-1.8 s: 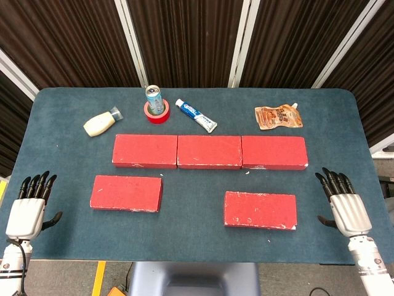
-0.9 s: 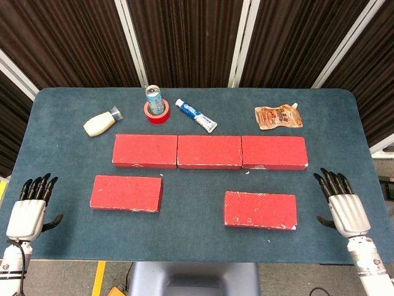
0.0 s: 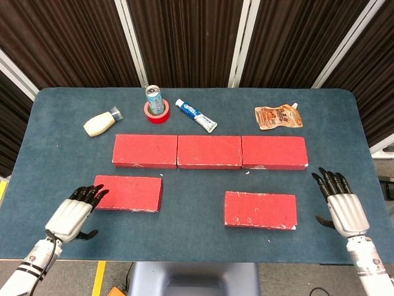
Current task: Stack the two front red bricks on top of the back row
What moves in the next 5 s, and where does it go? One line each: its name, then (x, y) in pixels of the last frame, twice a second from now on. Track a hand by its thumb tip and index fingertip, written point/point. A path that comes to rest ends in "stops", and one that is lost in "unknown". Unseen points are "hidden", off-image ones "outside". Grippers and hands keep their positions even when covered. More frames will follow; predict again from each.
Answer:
left robot hand: (98, 231)/(108, 191) (120, 224)/(130, 185) (133, 218)/(142, 180) (138, 214)/(146, 177) (138, 211)/(146, 175) (134, 210)/(140, 174) (129, 210)/(135, 175) (127, 210)/(133, 175) (127, 209)/(133, 174) (125, 208)/(131, 173) (123, 208)/(130, 172)

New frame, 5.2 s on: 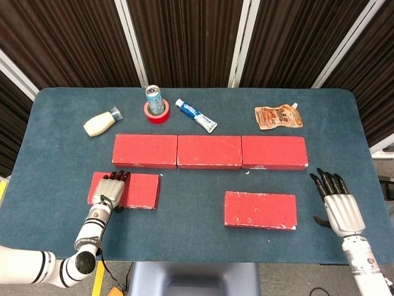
red brick: (124, 191) (123, 191) (117, 187) (109, 179) (132, 178) (145, 171) (154, 163) (157, 155) (162, 153) (167, 150) (165, 148)
left robot hand: (122, 208)/(130, 172) (119, 207)/(127, 171) (113, 204)/(120, 168) (105, 198)/(111, 158) (127, 196)/(134, 157) (140, 188)/(149, 150) (149, 180)/(157, 143) (154, 172)/(160, 136) (159, 169)/(165, 134) (164, 166)/(169, 131) (162, 164)/(168, 129)

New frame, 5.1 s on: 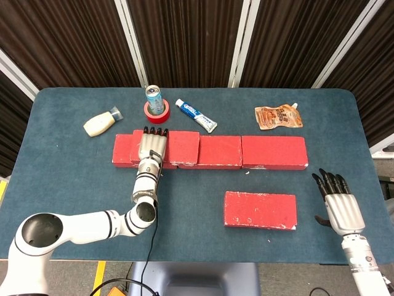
left robot hand: (162, 164)/(167, 129) (164, 165)/(169, 129) (167, 165)/(171, 130) (167, 165)/(171, 129) (165, 165)/(168, 128) (156, 165)/(161, 128) (121, 169)/(129, 131) (86, 185)/(87, 146) (73, 194)/(74, 157) (74, 196)/(77, 159) (74, 196)/(75, 160)
right robot hand: (315, 216)/(312, 174) (315, 216)/(312, 174) (316, 216)/(314, 173) (316, 216)/(314, 173) (315, 216)/(313, 173) (315, 216)/(312, 174) (312, 218)/(309, 176) (310, 219)/(306, 177) (307, 219)/(301, 176) (303, 218)/(295, 174) (278, 227)/(265, 184)

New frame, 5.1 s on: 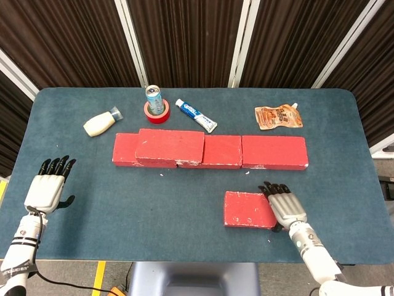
chipped red brick: (260, 210) (260, 210) (260, 210) (260, 210) (260, 210) (260, 209) (259, 208) (257, 199) (254, 174) (251, 157) (254, 153)
left robot hand: (74, 196)/(75, 160) (74, 196)/(75, 160) (72, 195)/(74, 159) (71, 194)/(71, 158) (69, 193)/(69, 157) (67, 193)/(67, 157) (67, 193)/(65, 156) (67, 191)/(66, 155) (72, 189)/(72, 153) (75, 189)/(76, 154) (78, 189)/(79, 154)
right robot hand: (272, 229)/(259, 187) (274, 230)/(260, 188) (272, 231)/(260, 190) (270, 231)/(258, 190) (267, 230)/(254, 190) (265, 229)/(252, 189) (263, 226)/(251, 186) (262, 219)/(251, 178) (259, 194)/(248, 152) (258, 176)/(244, 135) (259, 171)/(247, 132)

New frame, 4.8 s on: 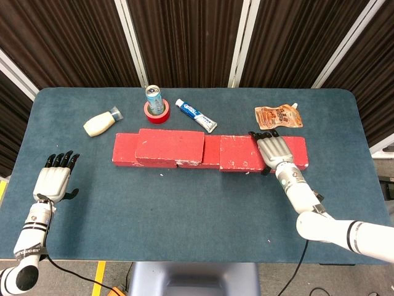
chipped red brick: (256, 154) (250, 150) (245, 150) (239, 150) (239, 149) (237, 149) stops
left robot hand: (78, 189)/(79, 154) (79, 187)/(80, 153) (78, 186)/(79, 152) (76, 186)/(77, 151) (76, 186)/(78, 151) (75, 185)/(77, 150) (75, 184)/(76, 150) (75, 184)/(76, 150) (74, 183)/(75, 149) (73, 183)/(73, 148) (71, 183)/(70, 148)
right robot hand: (262, 172)/(249, 133) (255, 168)/(243, 129) (249, 168)/(238, 130) (244, 167)/(233, 130) (243, 167)/(232, 129) (241, 167)/(231, 129) (240, 167)/(230, 129) (239, 166)/(230, 128) (238, 165)/(228, 128) (239, 166)/(228, 129) (259, 170)/(248, 128)

